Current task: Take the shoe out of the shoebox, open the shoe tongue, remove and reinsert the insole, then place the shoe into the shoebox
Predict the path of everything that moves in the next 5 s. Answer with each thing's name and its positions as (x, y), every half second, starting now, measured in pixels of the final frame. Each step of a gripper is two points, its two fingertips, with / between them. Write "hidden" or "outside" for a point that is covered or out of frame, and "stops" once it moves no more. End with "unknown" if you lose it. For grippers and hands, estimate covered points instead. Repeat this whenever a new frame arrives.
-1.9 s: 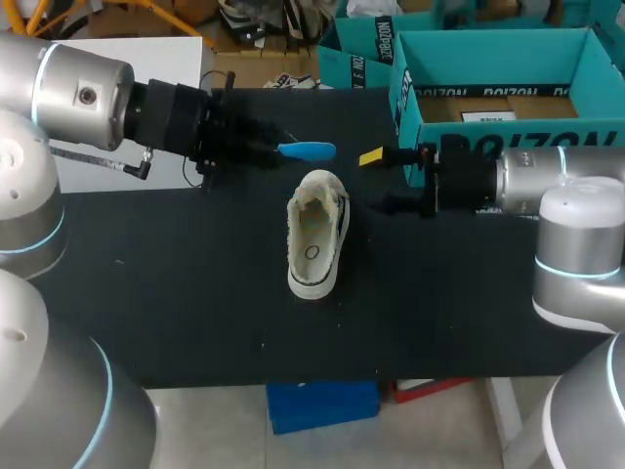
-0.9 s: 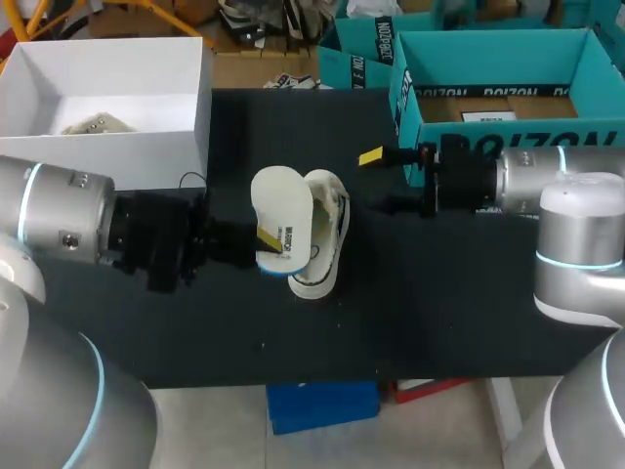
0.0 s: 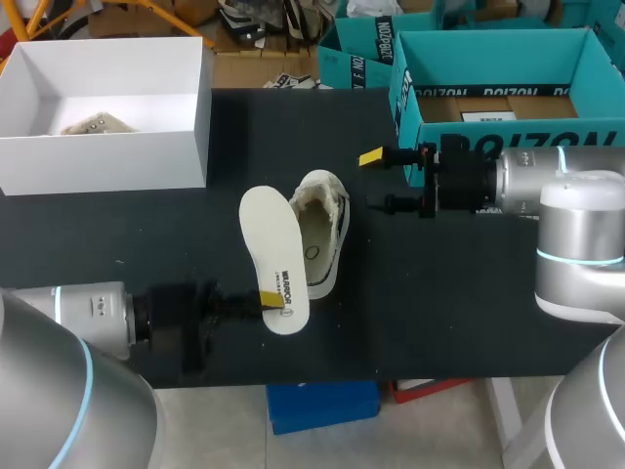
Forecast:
white insole with blue underside: (275, 258) (282, 238) (290, 217) stops
robot's left gripper: (283, 301)/(282, 303) (297, 266)/(296, 268) (299, 255)/(299, 257) (300, 256)/(299, 258) (299, 256)/(298, 258) (299, 256)/(298, 258) (299, 256)/(299, 258) (299, 256)/(299, 258) (298, 252)/(295, 260) (282, 231)/(260, 263) (295, 217)/(258, 244)
robot's right gripper: (359, 163)/(362, 199) (359, 163)/(362, 199) (359, 163)/(363, 199) (359, 163)/(362, 199) (350, 171)/(353, 204) (321, 187)/(328, 219) (301, 194)/(309, 224) (298, 206)/(300, 214) stops

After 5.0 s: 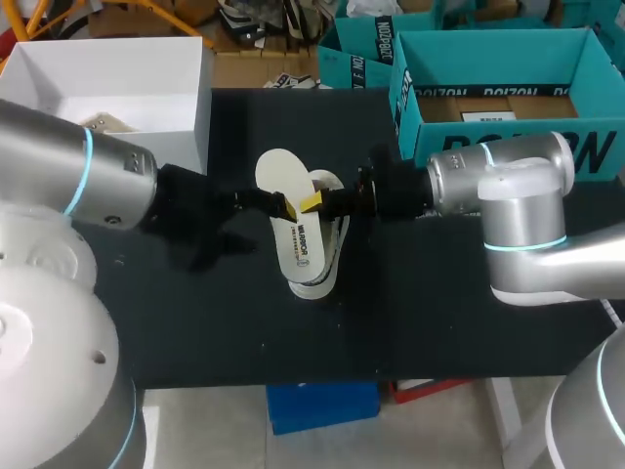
robot's left gripper: (295, 217)/(258, 244) (313, 203)/(264, 218) (319, 205)/(261, 211) (320, 199)/(262, 204) (332, 193)/(275, 199) (324, 177)/(267, 184) (308, 140)/(255, 148) (299, 125)/(248, 134) (295, 123)/(246, 133) (299, 130)/(247, 141) (304, 162)/(249, 174)

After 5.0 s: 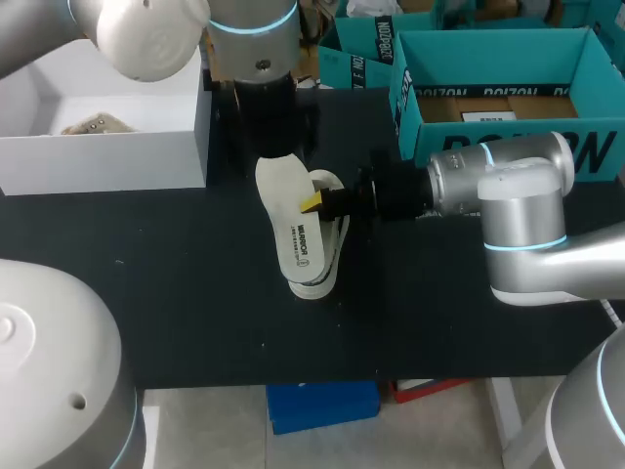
robot's left gripper: (304, 162)/(249, 174) (313, 192)/(256, 203) (319, 211)/(261, 224) (296, 193)/(242, 212) (257, 200)/(215, 224) (246, 207)/(217, 240) (246, 208)/(218, 242) (229, 200)/(222, 240) (235, 207)/(239, 242) (261, 201)/(265, 230) (274, 192)/(277, 217)

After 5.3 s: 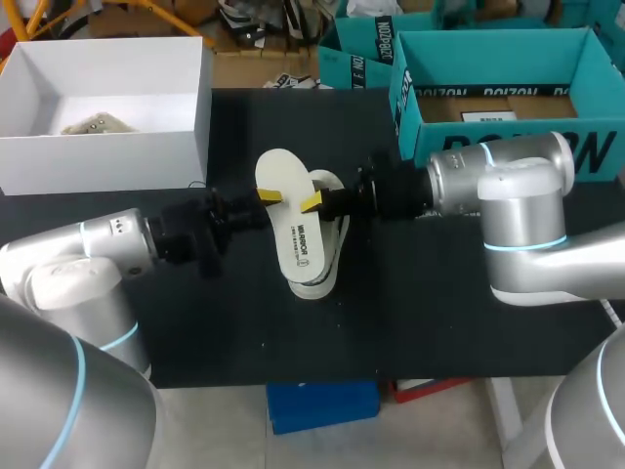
white insole with blue underside: (291, 215) (272, 235) (244, 265) (216, 295) (212, 307) (222, 313) (234, 316) (252, 304) (276, 285) (290, 266) (296, 264)
robot's left gripper: (282, 198)/(283, 208) (279, 215)/(278, 217) (247, 251)/(246, 253) (213, 282)/(211, 284) (211, 291)/(210, 292) (225, 296)/(223, 298) (239, 300)/(238, 302) (255, 289)/(254, 291) (281, 271)/(279, 273) (293, 256)/(292, 258) (303, 251)/(301, 253)
robot's right gripper: (299, 210)/(299, 211) (303, 204)/(310, 222) (331, 214)/(349, 250) (367, 230)/(391, 269) (379, 242)/(405, 281) (388, 252)/(417, 293) (394, 253)/(426, 296) stops

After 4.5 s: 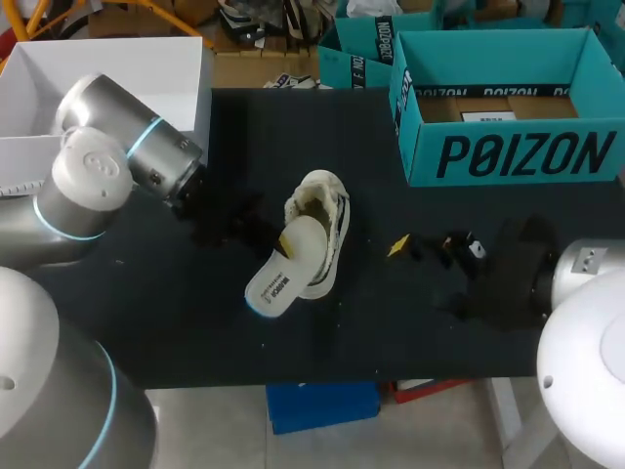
white insole with blue underside: (289, 266) (296, 264) (301, 262) (305, 258) (310, 248) (308, 248) (308, 248) (310, 244) (313, 239) stops
robot's left gripper: (292, 256)/(290, 258) (304, 251)/(302, 252) (302, 251)/(301, 253) (305, 248)/(303, 250) (313, 236)/(311, 238) (322, 232)/(304, 247) (305, 254)/(296, 261) (302, 252)/(299, 253) (309, 246)/(306, 247) (316, 238)/(308, 244) (309, 247)/(293, 260)

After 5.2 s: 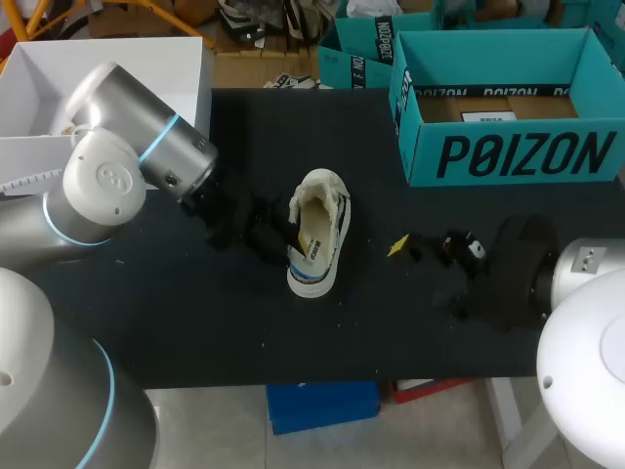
robot's left gripper: (306, 254)/(292, 264) (302, 257)/(300, 258) (304, 249)/(303, 250) (314, 248)/(305, 254) (295, 237)/(282, 242) (300, 253)/(300, 253) (308, 262)/(308, 262) (321, 257)/(321, 257) (297, 209)/(297, 209) (287, 177)/(287, 177) (311, 191)/(311, 191)

